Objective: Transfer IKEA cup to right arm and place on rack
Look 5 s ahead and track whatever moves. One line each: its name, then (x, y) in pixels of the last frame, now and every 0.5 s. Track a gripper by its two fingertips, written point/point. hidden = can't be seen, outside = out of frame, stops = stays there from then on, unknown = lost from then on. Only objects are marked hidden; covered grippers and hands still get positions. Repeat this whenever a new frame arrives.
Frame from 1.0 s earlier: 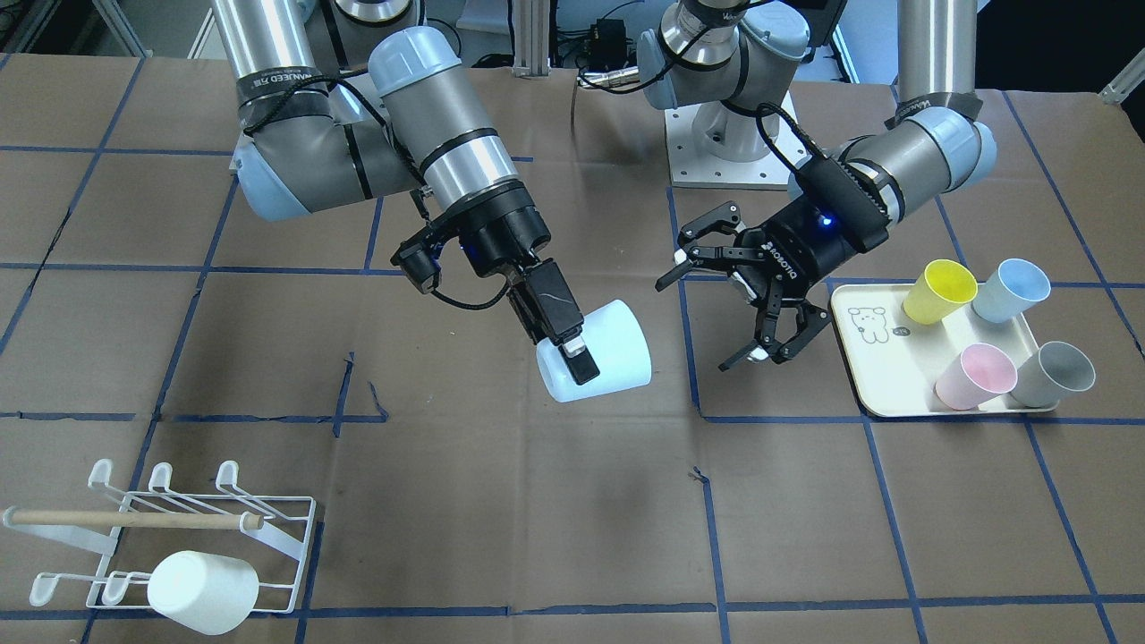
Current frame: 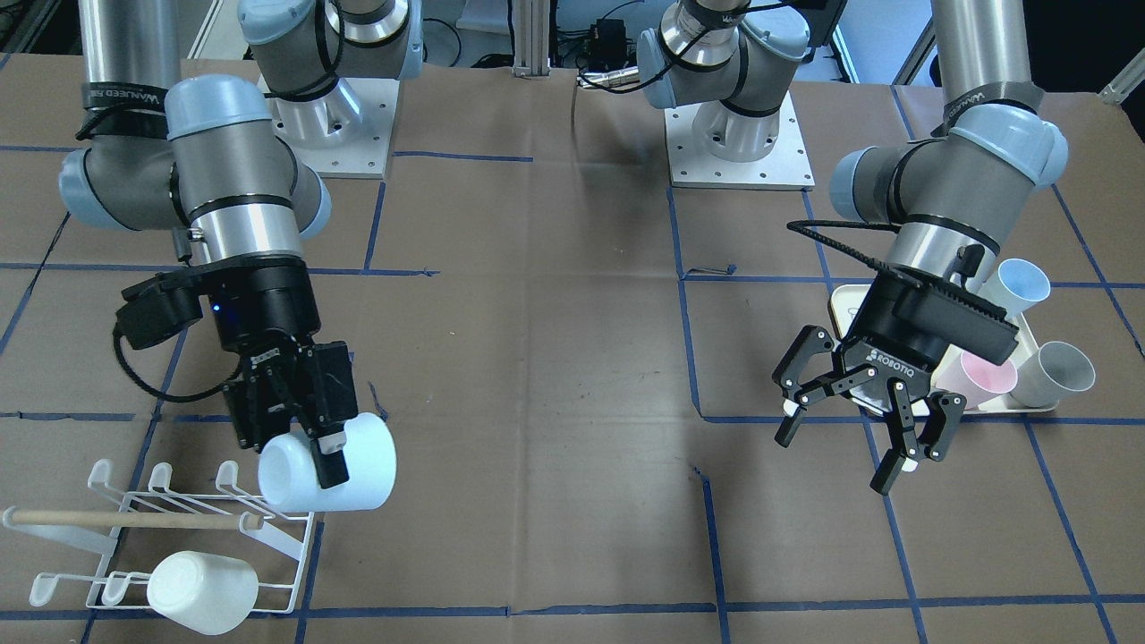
pale blue IKEA cup: (327, 465) (187, 517) (47, 570) (9, 589) (19, 592) (30, 595) (44, 595) (60, 595) (76, 594) stops
robot's left gripper: (870, 489)/(782, 446) (871, 476)/(775, 456) (848, 331)/(758, 318) (821, 262)/(738, 253) (835, 264)/(751, 259) stops
robot's right gripper: (333, 482)/(291, 491) (171, 521)/(97, 531) (3, 584)/outside outside outside (28, 624)/outside (46, 619)/outside (37, 611)/outside (28, 585)/outside (125, 521)/(13, 528) (249, 404)/(149, 415)

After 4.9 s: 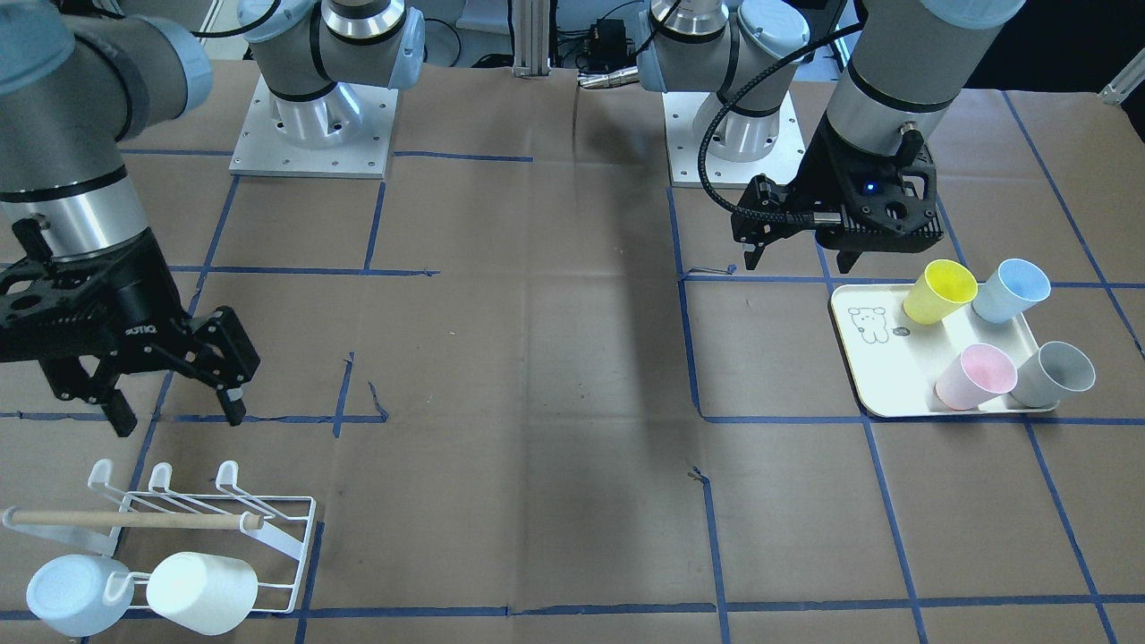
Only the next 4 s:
robot's right gripper: (237, 419)/(137, 430) (313, 303)/(224, 311) (333, 200)/(246, 203) (326, 198)/(238, 197) (327, 208)/(239, 207) stops

